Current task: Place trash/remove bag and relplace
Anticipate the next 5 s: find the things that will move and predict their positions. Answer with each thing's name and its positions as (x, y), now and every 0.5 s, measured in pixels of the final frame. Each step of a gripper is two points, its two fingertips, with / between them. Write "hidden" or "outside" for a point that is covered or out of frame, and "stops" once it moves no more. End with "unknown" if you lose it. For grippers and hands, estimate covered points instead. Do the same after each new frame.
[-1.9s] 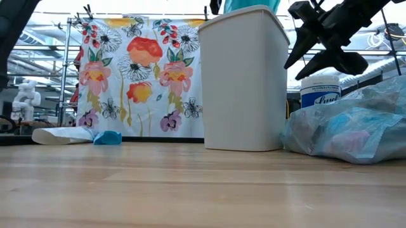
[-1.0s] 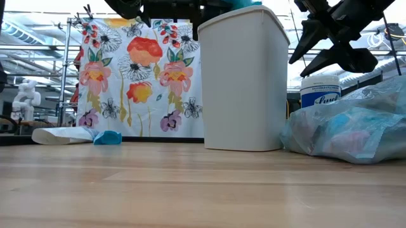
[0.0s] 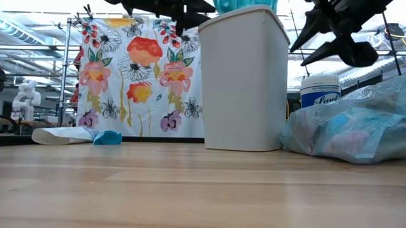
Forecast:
white plastic trash bin: (244, 80) (244, 80) (244, 80) (244, 80) (235, 79) (217, 73) (210, 72) stops
robot's left gripper: (214, 19)/(216, 8) (194, 23)/(196, 15) (179, 65)/(182, 58) (191, 64)/(191, 63) (199, 50)/(199, 50) (182, 44)/(182, 44) (160, 25)/(160, 25) outside outside outside outside
robot's right gripper: (290, 53)/(300, 65) (301, 29)/(308, 41) (312, 45)/(320, 52) (295, 61)/(295, 61) (270, 67)/(270, 67) (251, 67)/(251, 67) (281, 57)/(281, 57) outside (258, 1)/(258, 1) stops

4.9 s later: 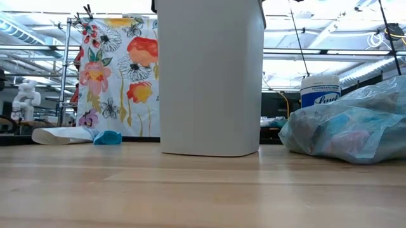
robot's right gripper: (259, 2)/(259, 2) (259, 0)/(259, 0) outside outside outside outside outside outside stops

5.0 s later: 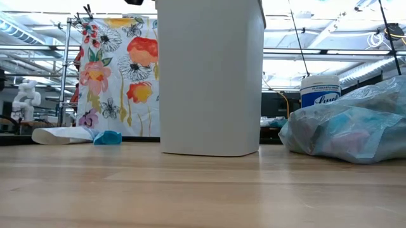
teal bin liner: hidden hidden hidden hidden (203, 19) (203, 19) (203, 19) (203, 19) hidden (213, 19) hidden
robot's left gripper: outside outside (179, 2)/(179, 2) (172, 19)/(172, 19) (165, 12)/(165, 12) (162, 13)/(162, 13) (161, 16)/(161, 16) (167, 9)/(167, 9) (178, 2)/(178, 2) outside (179, 24)/(179, 24)
robot's right gripper: outside outside outside outside outside (230, 1)/(230, 1) outside outside outside (256, 13)/(256, 13) (277, 19)/(277, 19)

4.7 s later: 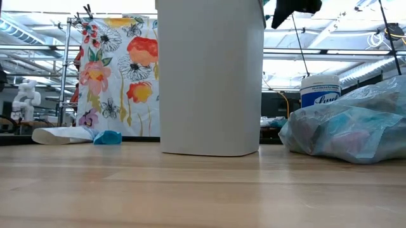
white plastic trash bin: (210, 72) (210, 72) (210, 72) (210, 72) (210, 72) (210, 72) (210, 72) (206, 72) (199, 72) (204, 72) (204, 72)
robot's left gripper: (195, 1)/(195, 1) (173, 28)/(173, 28) (176, 33)/(176, 33) (187, 55)/(187, 55) (185, 55)/(185, 55) (174, 51)/(174, 51) (197, 52)/(197, 52) (191, 55)/(191, 54) (182, 63)/(182, 62) (177, 71)/(177, 70) (176, 60)/(176, 60)
robot's right gripper: (273, 27)/(273, 27) (270, 5)/(270, 5) outside (260, 24)/(260, 24) (276, 29)/(276, 29) (275, 18)/(275, 18) (258, 13)/(258, 13) (261, 23)/(261, 23) (257, 40)/(257, 40) (263, 39)/(263, 39) (268, 28)/(268, 28)

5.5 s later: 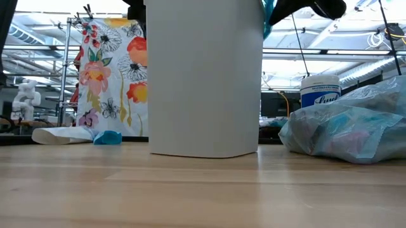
robot's left gripper: (174, 70)/(175, 64) (168, 28)/(168, 21) (145, 10)/(145, 2) (128, 27)/(128, 19) (131, 21)/(130, 12) outside outside outside outside outside outside
robot's right gripper: (270, 24)/(270, 24) (278, 9)/(278, 9) outside outside outside outside outside outside outside outside outside

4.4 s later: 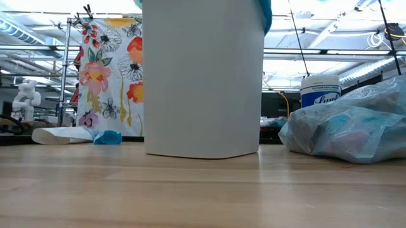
white plastic trash bin: (202, 72) (207, 72) (212, 72) (223, 72) (237, 72) (252, 72) (258, 72) (261, 72) (262, 72) (265, 72) (271, 72)
teal bin liner: (204, 20) (208, 21) (212, 21) (221, 22) (232, 23) (244, 24) (250, 25) (253, 25) (253, 25) (257, 24) (264, 23)
translucent filled trash bag: (357, 124) (357, 124) (357, 124) (357, 124) (357, 124) (357, 124) (358, 124) (359, 124) (360, 124) (364, 125) (373, 125)
robot's left gripper: outside outside outside (158, 5)/outside outside (195, 8)/outside (205, 26)/(206, 16) outside outside outside outside

